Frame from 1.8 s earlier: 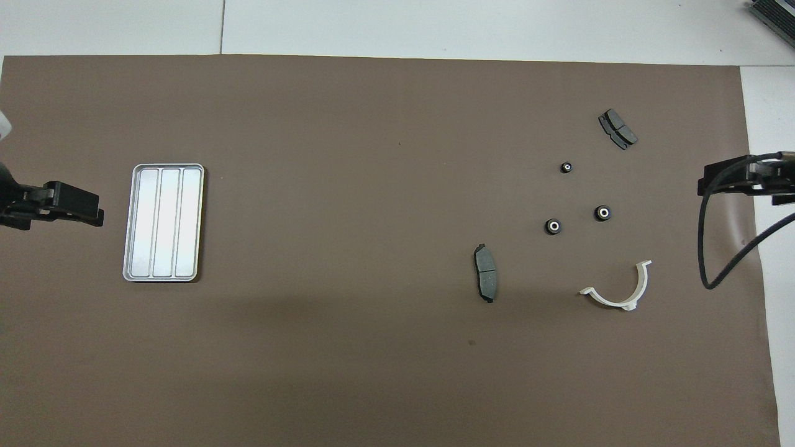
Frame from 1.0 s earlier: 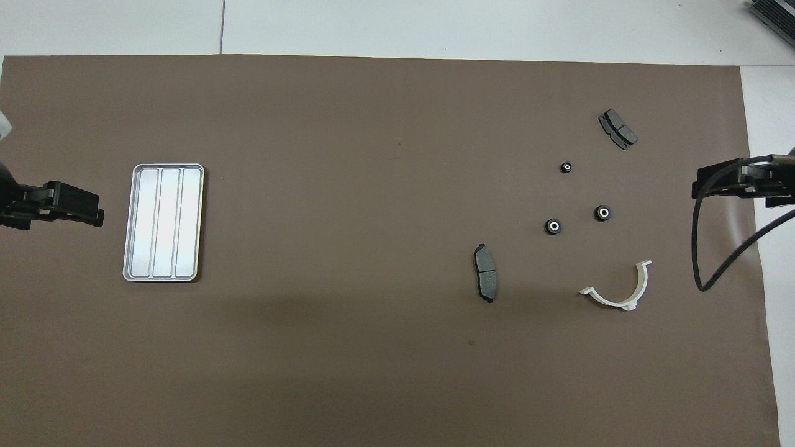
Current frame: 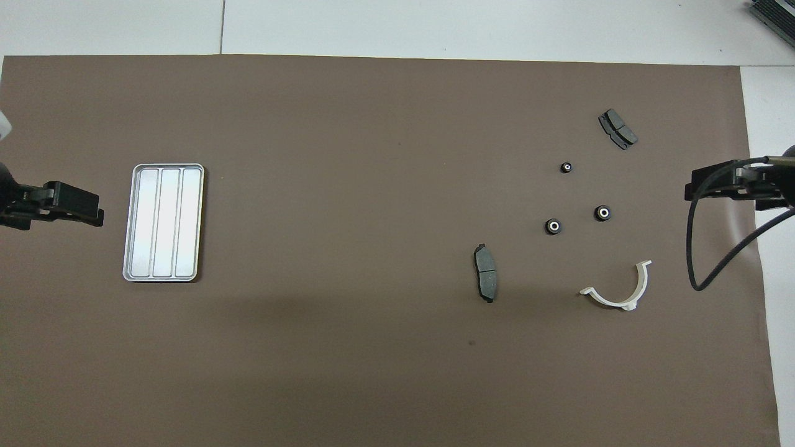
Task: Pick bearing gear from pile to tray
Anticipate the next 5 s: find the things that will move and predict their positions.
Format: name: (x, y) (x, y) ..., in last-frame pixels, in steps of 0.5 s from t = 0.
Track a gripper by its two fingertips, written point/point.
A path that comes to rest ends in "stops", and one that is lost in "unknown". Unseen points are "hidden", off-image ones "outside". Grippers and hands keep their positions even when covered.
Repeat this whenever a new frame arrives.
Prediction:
robot's right gripper: (756, 200)/(690, 191) (717, 171)/(661, 170) (653, 189)/(608, 192) (629, 204)/(597, 207) (619, 209)/(592, 212) (616, 209)/(594, 212) (611, 207)/(596, 209) (614, 191)/(596, 192) (488, 187)/(470, 184) (386, 208)/(370, 204) (379, 211)/(359, 208)

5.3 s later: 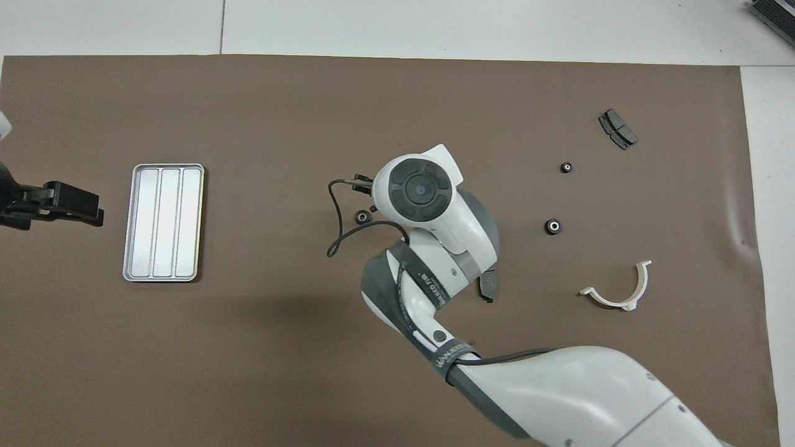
robot's left gripper: (94, 217)/(25, 221) (95, 217)/(26, 221) (139, 214)/(70, 219) (284, 214)/(222, 217) (357, 208)/(307, 209) (386, 216)/(343, 214) (387, 223)/(346, 218) (383, 223)/(349, 217) (375, 222)/(355, 218) (371, 220)/(356, 216) (296, 173)/(280, 172)
robot's right gripper: (421, 193)/(379, 182) (565, 162)/(513, 155) (605, 190)/(559, 200) (579, 211)/(549, 220) (570, 219)/(544, 227) (568, 225)/(543, 232) (560, 226)/(546, 230) (576, 210)/(560, 214) (560, 199)/(542, 200) (531, 197)/(513, 196) (478, 201)/(460, 199)

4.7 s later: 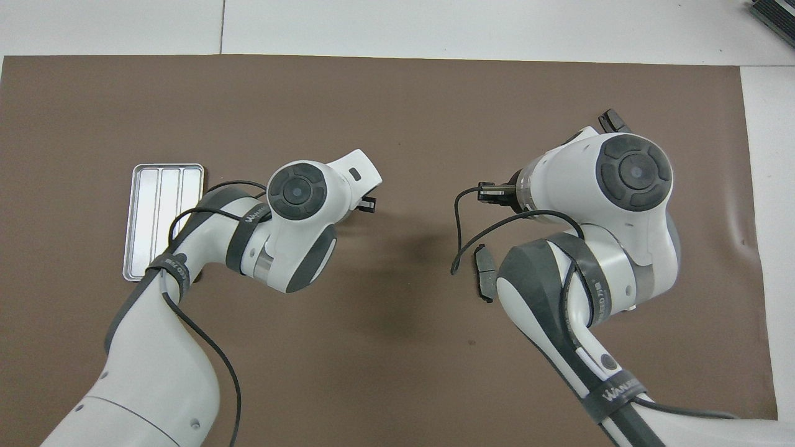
robot's left gripper: (356, 202)/(341, 199) (250, 169)/(233, 169) (144, 205)/(129, 203) (150, 219)/(124, 215) (218, 189)/(175, 187) (344, 201)/(302, 205) (385, 194)/(347, 195) (386, 212)/(353, 211) (384, 220)/(360, 218) (376, 218)/(360, 217) (293, 163)/(277, 165)
robot's right gripper: (515, 198)/(497, 197) (436, 208)/(419, 204) (379, 224)/(364, 220) (411, 209)/(369, 196) (568, 166)/(520, 159) (613, 169)/(569, 176) (598, 157)/(560, 163) (582, 167)/(559, 171) (575, 168)/(561, 170) (574, 167)/(564, 169) (566, 174)/(553, 173)

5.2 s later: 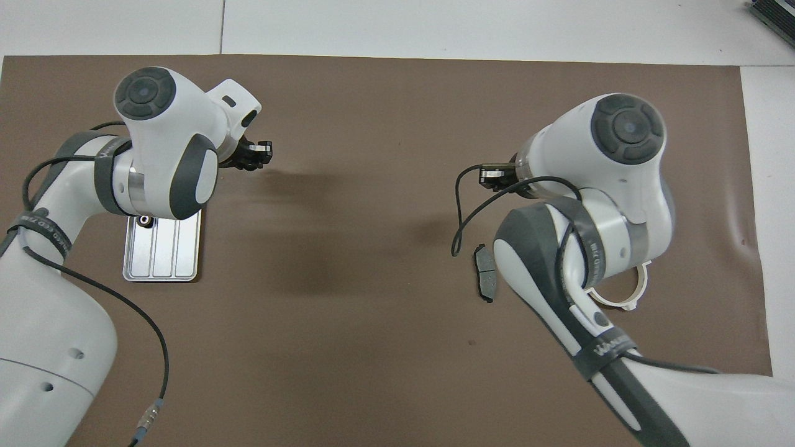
black bearing gear: hidden (179, 185) (172, 200) (171, 201) (171, 201) (171, 201) (171, 201) (171, 201) (171, 201) hidden (171, 201)
robot's left gripper: (262, 160)/(245, 161) (185, 182)/(169, 181) (185, 189)/(155, 186) (256, 176)/(217, 174) (358, 184)/(322, 187) (390, 196)/(359, 196) (394, 205)/(367, 204) (393, 210)/(371, 208) (382, 208)/(371, 207) (309, 167)/(298, 168) (205, 193)/(193, 193)
robot's right gripper: (519, 185)/(507, 184) (412, 210)/(400, 208) (385, 215)/(369, 212) (452, 182)/(406, 169) (605, 133)/(550, 123) (709, 158)/(643, 145) (778, 211)/(699, 200) outside/(750, 213) outside/(735, 221) outside/(726, 214) (784, 212)/(711, 204)

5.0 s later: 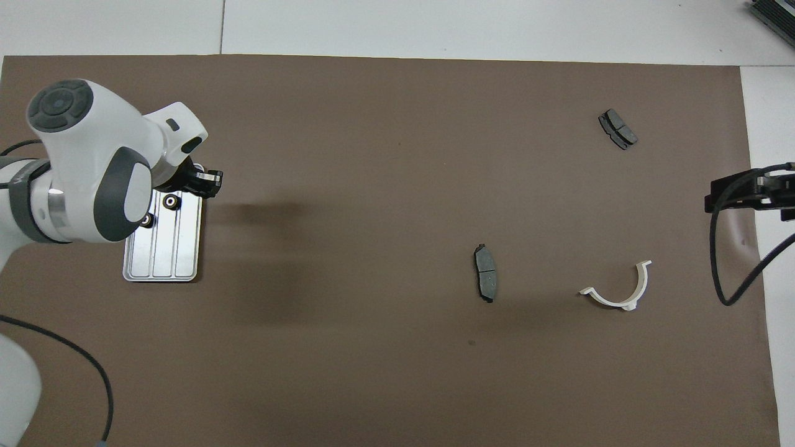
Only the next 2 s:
small black bearing gear: hidden (168, 238) (164, 242) (155, 250) (150, 255)
robot's left gripper: (211, 189)/(199, 188) (167, 232)/(154, 230) (172, 217)/(129, 210) (122, 197)/(66, 192) (53, 225)/outside

